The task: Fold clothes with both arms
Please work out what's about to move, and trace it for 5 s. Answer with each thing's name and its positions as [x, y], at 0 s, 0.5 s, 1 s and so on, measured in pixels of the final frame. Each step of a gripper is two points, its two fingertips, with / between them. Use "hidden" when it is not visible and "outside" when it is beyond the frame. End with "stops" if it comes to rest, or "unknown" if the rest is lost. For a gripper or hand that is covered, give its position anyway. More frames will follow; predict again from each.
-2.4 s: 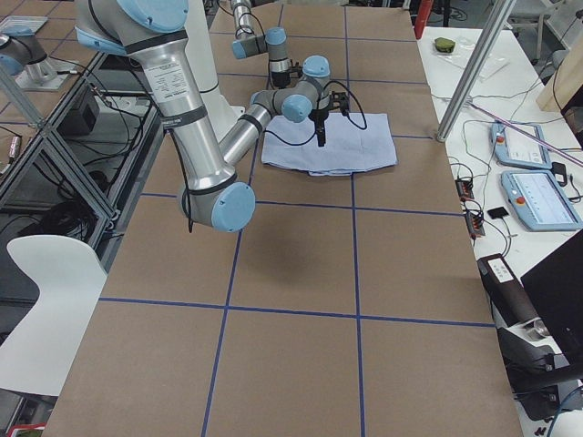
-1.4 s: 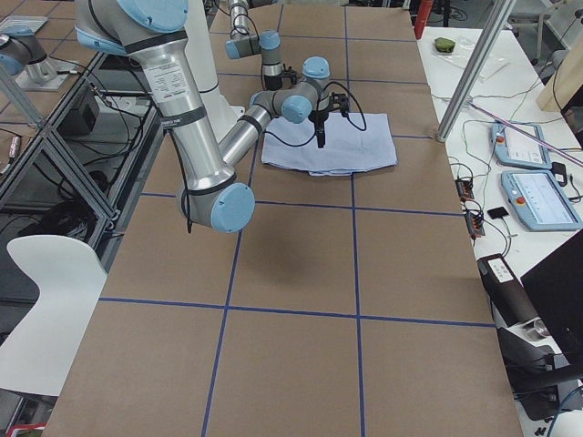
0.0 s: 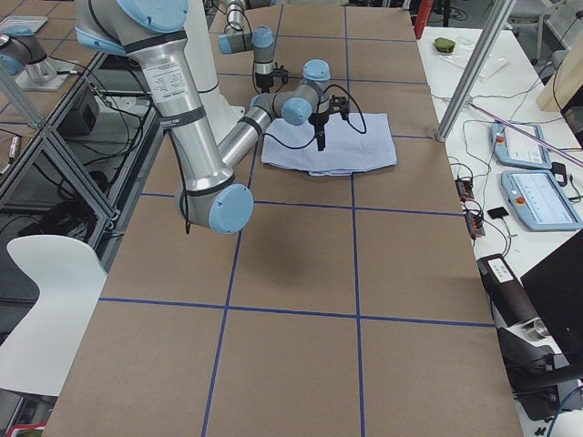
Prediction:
robot's right gripper: [317, 132]/[321, 150] [318, 133]/[321, 151] [317, 134]/[320, 152] [317, 135]/[320, 152] [317, 135]/[320, 153] [317, 136]/[320, 154] [316, 136]/[319, 154] [307, 133]/[307, 151] [294, 133]/[290, 151] [284, 138]/[274, 153] [279, 149]/[266, 161]

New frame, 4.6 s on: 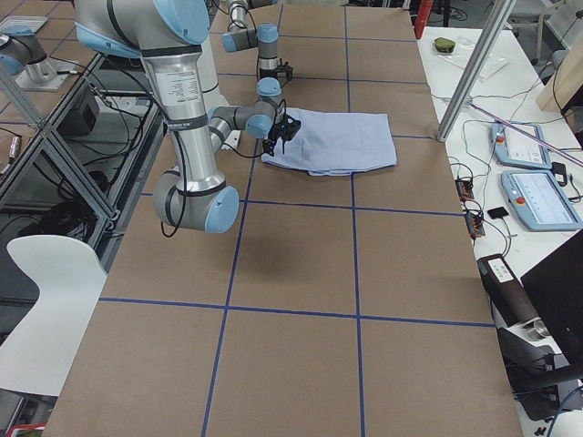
light blue shirt: [329, 141] [329, 141] [329, 141] [329, 141] [329, 141] [329, 141] [329, 142] [328, 141] [326, 139] [319, 135] [311, 132]
robot's left gripper: [269, 111]/[269, 111] [269, 112]/[269, 112] [269, 112]/[269, 112] [269, 112]/[269, 112] [269, 112]/[269, 112] [269, 112]/[269, 112] [269, 112]/[269, 112] [269, 112]/[269, 112] [268, 109]/[268, 109] [263, 93]/[263, 93] [252, 85]/[252, 85]
robot's right gripper: [283, 141]/[272, 155] [278, 150]/[265, 162] [271, 150]/[259, 162] [270, 151]/[258, 162] [270, 152]/[257, 163] [269, 153]/[258, 163] [267, 154]/[261, 160] [267, 154]/[267, 154] [268, 149]/[267, 150] [262, 137]/[261, 138] [247, 120]/[246, 120]

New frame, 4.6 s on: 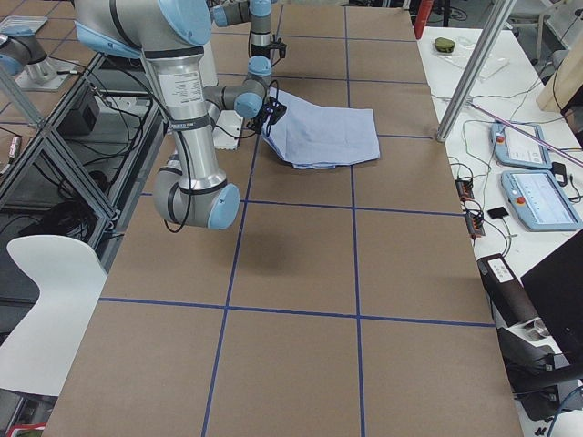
light blue shirt: [316, 134] [310, 132] [304, 130] [303, 129] [308, 129] [313, 129] [317, 132] stops
robot's left gripper: [261, 91]/[261, 91] [250, 82]/[250, 82] [243, 75]/[243, 75] [261, 70]/[261, 70] [292, 77]/[292, 77] [310, 83]/[310, 84] [320, 93]/[320, 94] [324, 98]/[324, 98] [327, 89]/[330, 96] [337, 74]/[339, 82] [354, 48]/[354, 56]
robot's right gripper: [259, 133]/[258, 134] [245, 117]/[244, 118] [246, 109]/[246, 110] [271, 106]/[271, 106] [295, 112]/[295, 113] [314, 119]/[314, 120] [328, 126]/[327, 127] [333, 130]/[332, 131] [345, 121]/[338, 133] [353, 115]/[345, 131] [368, 142]/[366, 161]

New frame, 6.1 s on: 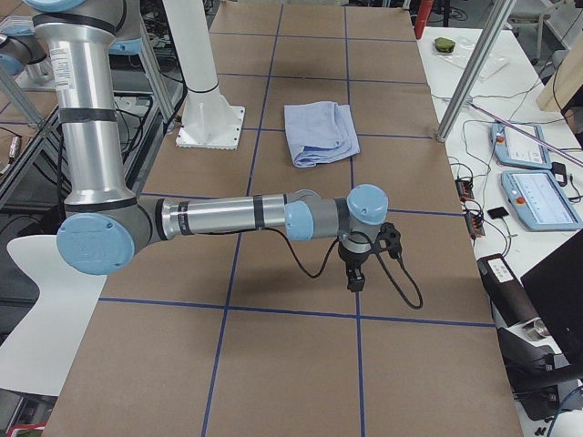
robot's left gripper: outside outside outside outside outside stops
robot's right gripper: [343, 257]/[351, 287] [330, 274]/[336, 306] [319, 286]/[323, 318] [323, 285]/[324, 317] [322, 278]/[322, 310] [319, 280]/[318, 312] [315, 283]/[313, 316] [300, 276]/[294, 307] stops

